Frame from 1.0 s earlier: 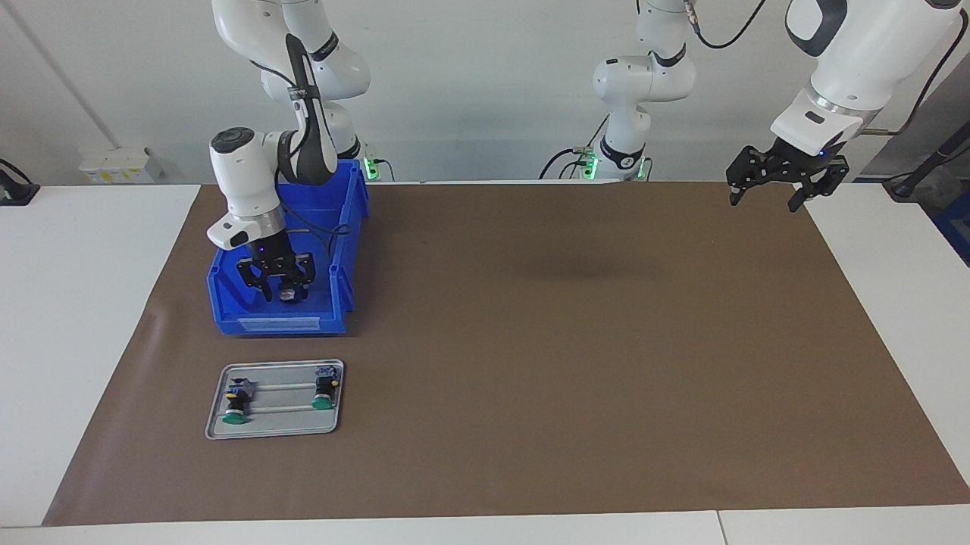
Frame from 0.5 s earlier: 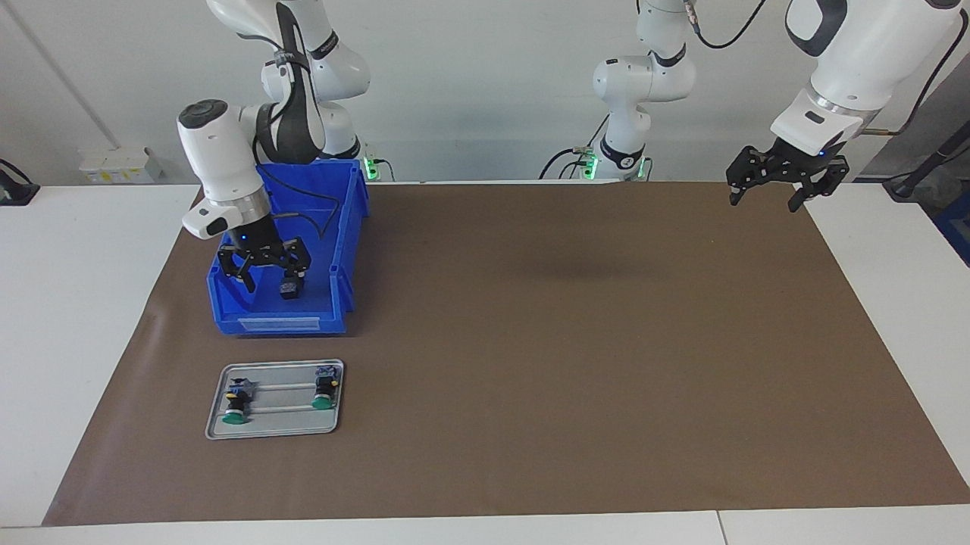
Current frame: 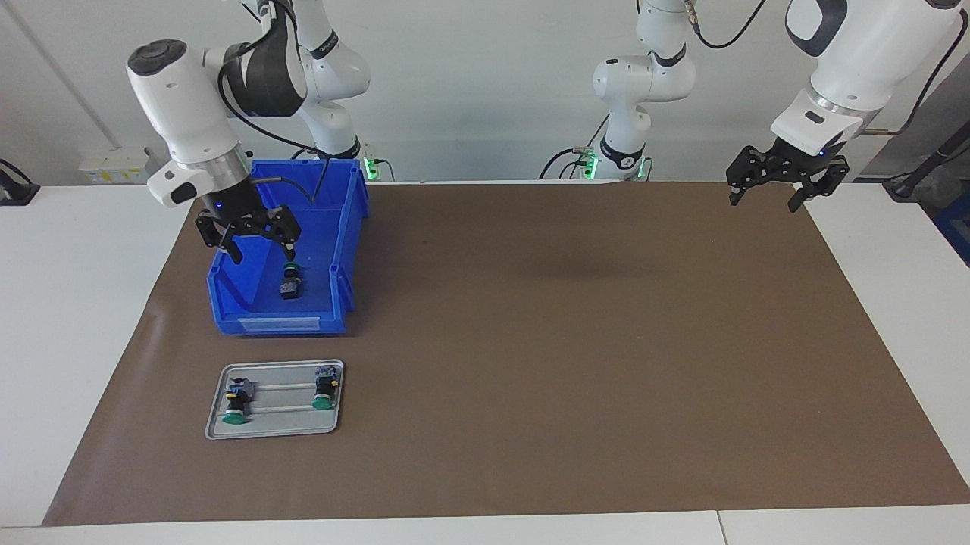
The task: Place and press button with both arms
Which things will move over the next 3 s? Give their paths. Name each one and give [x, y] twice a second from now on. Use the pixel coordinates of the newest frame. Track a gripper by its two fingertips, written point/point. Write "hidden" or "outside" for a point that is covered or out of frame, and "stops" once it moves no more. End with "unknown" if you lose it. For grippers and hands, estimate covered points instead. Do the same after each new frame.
robot's right gripper: [237, 256]/[287, 253] [179, 206]/[236, 208] [180, 208]/[235, 211] [179, 203]/[235, 207] [178, 202]/[234, 205] [178, 190]/[235, 193] [178, 190]/[234, 193]

